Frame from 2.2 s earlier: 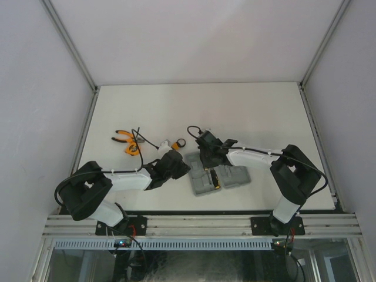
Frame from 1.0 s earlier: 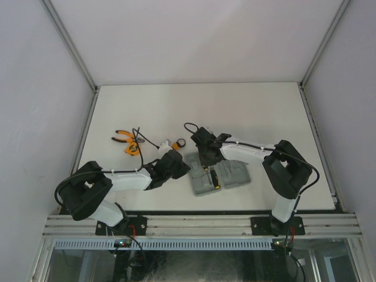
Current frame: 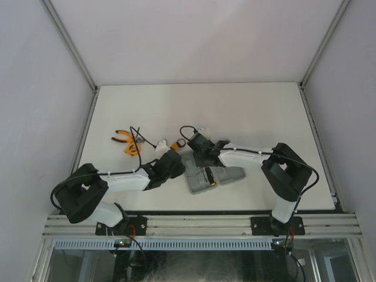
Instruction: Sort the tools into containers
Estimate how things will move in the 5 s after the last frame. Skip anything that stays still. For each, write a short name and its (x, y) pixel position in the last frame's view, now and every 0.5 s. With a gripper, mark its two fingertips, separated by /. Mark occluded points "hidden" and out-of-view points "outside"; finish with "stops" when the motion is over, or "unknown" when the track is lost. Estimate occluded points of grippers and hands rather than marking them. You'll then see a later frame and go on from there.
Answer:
grey tool case: (212, 167) (211, 171) (209, 174) (198, 173) (200, 173) stops
black and yellow screwdriver: (201, 166) (199, 169) (197, 172) (188, 173) (189, 173) stops
black and yellow screwdriver: (209, 172) (207, 176) (206, 180) (197, 179) stops
robot's left gripper: (184, 167)/(185, 167) (185, 173)/(185, 173) (184, 174)/(184, 174) (171, 177)/(171, 177) (171, 182)/(176, 178) (158, 168)/(166, 164) (174, 165)/(182, 163) (184, 165)/(190, 164) stops
robot's right gripper: (201, 166)/(202, 166) (203, 171)/(203, 171) (209, 164)/(211, 164) (221, 175)/(224, 175) (223, 170)/(228, 170) (221, 171)/(226, 170) (216, 172)/(220, 171) (213, 173)/(217, 173) (212, 175)/(215, 174) (204, 183)/(205, 182) (196, 183)/(197, 183)

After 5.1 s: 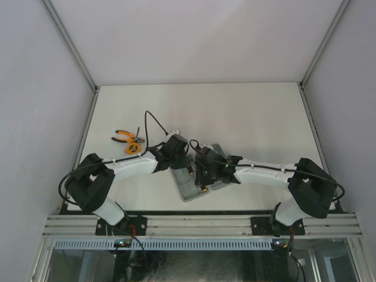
robot's left gripper: (186, 164)/(188, 164) (187, 163)/(188, 163) (188, 162)/(188, 162) (189, 161)/(189, 161) (190, 161)/(190, 161) (183, 168)/(183, 168) (181, 161)/(181, 160) (175, 164)/(176, 164) (171, 166)/(172, 165) (163, 166)/(166, 165) (171, 170)/(174, 169)
robot's right gripper: (196, 183)/(197, 183) (197, 185)/(197, 185) (196, 185)/(196, 185) (195, 184)/(195, 184) (195, 184)/(196, 184) (201, 187)/(201, 187) (203, 182)/(204, 182) (208, 179)/(210, 179) (205, 181)/(207, 181) stops

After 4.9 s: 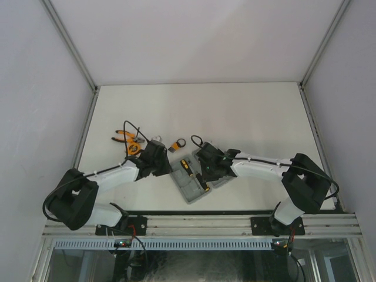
grey tool case: (201, 172) (207, 171) stops
orange-handled pliers: (128, 137) (128, 137) (128, 137) (128, 137) (128, 137) (128, 137) (128, 137) (128, 138) (127, 137) (127, 120) (137, 119)
robot's left gripper: (169, 171)/(172, 170) (176, 164)/(179, 163) (159, 158)/(166, 156) (132, 151)/(139, 147) (117, 144)/(122, 139) (112, 142)/(117, 136) (116, 141)/(120, 136) (118, 140)/(120, 138) (120, 139)/(120, 139) (120, 121)/(120, 121) (129, 114)/(130, 114)
robot's right gripper: (204, 180)/(205, 180) (208, 179)/(211, 179) (212, 174)/(218, 173) (216, 175)/(222, 174) (220, 176)/(226, 175) (223, 175)/(229, 174) (227, 175)/(233, 175) (231, 169)/(237, 169) (233, 170)/(240, 170) (235, 168)/(242, 168) (234, 165)/(243, 166)

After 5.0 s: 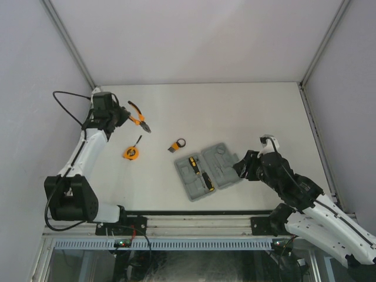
orange-handled pliers: (136, 118) (155, 139) (170, 159) (178, 167) (184, 170) (185, 171) (192, 168) (191, 166) stops
robot's left gripper: (128, 114)/(129, 114) (149, 130)/(150, 130) (166, 150)/(166, 150) (177, 161)/(177, 160) (180, 162)/(180, 162) (180, 162)/(181, 162) (169, 157)/(176, 155) (165, 156)/(173, 155) (171, 154)/(178, 154) (176, 152)/(180, 152) (179, 151)/(179, 151)
robot's right gripper: (235, 165)/(243, 166) (226, 158)/(241, 159) (217, 157)/(229, 158) (195, 171)/(204, 170) (188, 175)/(194, 175) (186, 178)/(188, 177) (195, 172)/(197, 172) (198, 168)/(200, 168) (194, 170)/(195, 169) (193, 172)/(194, 172) (195, 171)/(197, 170)

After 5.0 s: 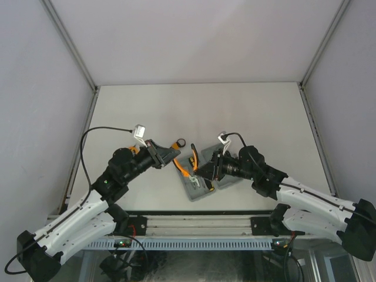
orange-handled pliers: (189, 167) (183, 171) (180, 171) (179, 170) (178, 170) (177, 170) (181, 170) (185, 170) (191, 174) stops
robot's left gripper: (179, 151)/(179, 151) (175, 155)/(175, 155) (169, 155)/(170, 155) (168, 154)/(169, 154) (167, 156)/(168, 155) (165, 157)/(166, 156) (161, 157)/(169, 153) (154, 156)/(163, 151) (151, 162)/(162, 157) stops
robot's right gripper: (195, 171)/(197, 169) (185, 165)/(198, 160) (171, 167)/(190, 158) (167, 172)/(186, 162) (168, 172)/(183, 163) (166, 172)/(177, 165) (171, 173)/(182, 166) (179, 171)/(190, 166) (188, 173)/(199, 169) (184, 176)/(194, 172) (183, 174)/(193, 171)

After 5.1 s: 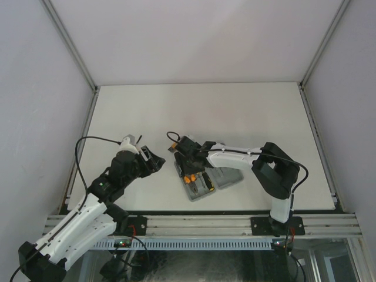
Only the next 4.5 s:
robot's right gripper: (182, 174)/(193, 171) (183, 173)/(193, 171) (179, 170)/(193, 167) (182, 167)/(191, 165) (181, 169)/(190, 166) (181, 170)/(190, 167) (182, 169)/(190, 167) (182, 170)/(191, 167) (181, 171)/(188, 168) (179, 172)/(185, 169)

